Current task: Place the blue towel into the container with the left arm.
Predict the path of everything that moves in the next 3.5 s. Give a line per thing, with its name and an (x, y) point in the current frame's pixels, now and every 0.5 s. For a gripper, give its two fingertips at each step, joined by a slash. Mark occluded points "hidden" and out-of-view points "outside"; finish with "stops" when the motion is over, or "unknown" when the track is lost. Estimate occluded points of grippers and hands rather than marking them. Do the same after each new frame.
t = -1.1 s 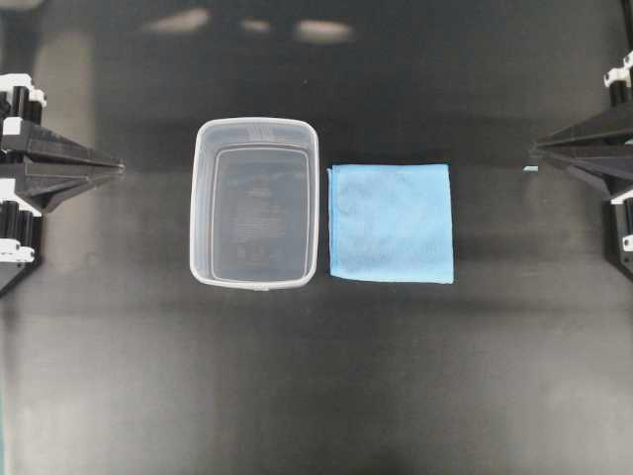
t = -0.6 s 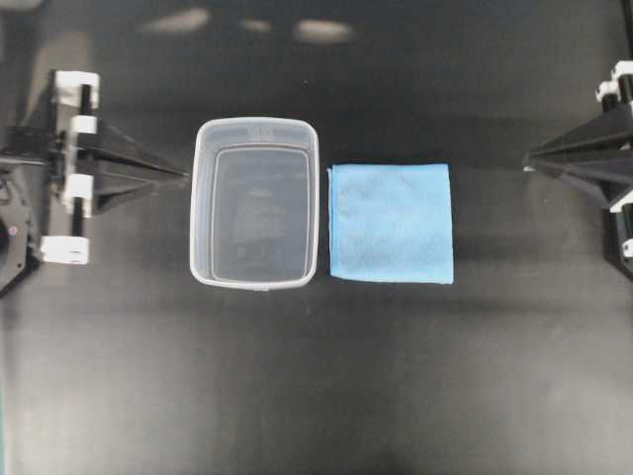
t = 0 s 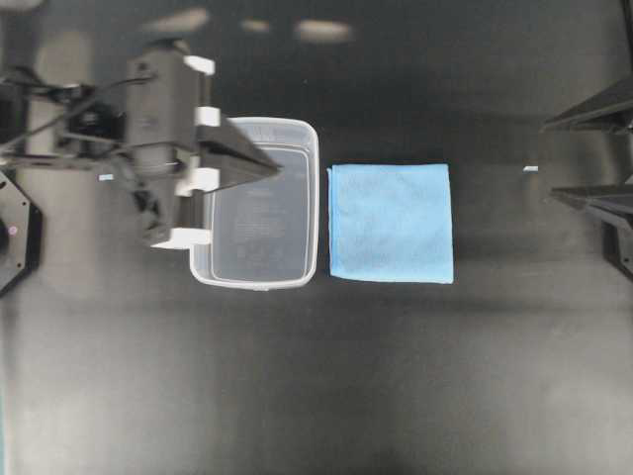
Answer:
blue towel: (391, 224) (391, 224) (391, 224) (391, 224) (393, 227) (382, 210) (332, 166) (267, 178)
robot's left gripper: (276, 160)/(276, 169) (359, 118)/(359, 197) (396, 168)/(392, 233) (395, 184)/(391, 245) (385, 197)/(386, 240) (403, 204)/(402, 214) (308, 142)/(308, 154) (256, 164)/(256, 174)
robot's right gripper: (558, 199)/(547, 118) (583, 192)/(571, 111) stops

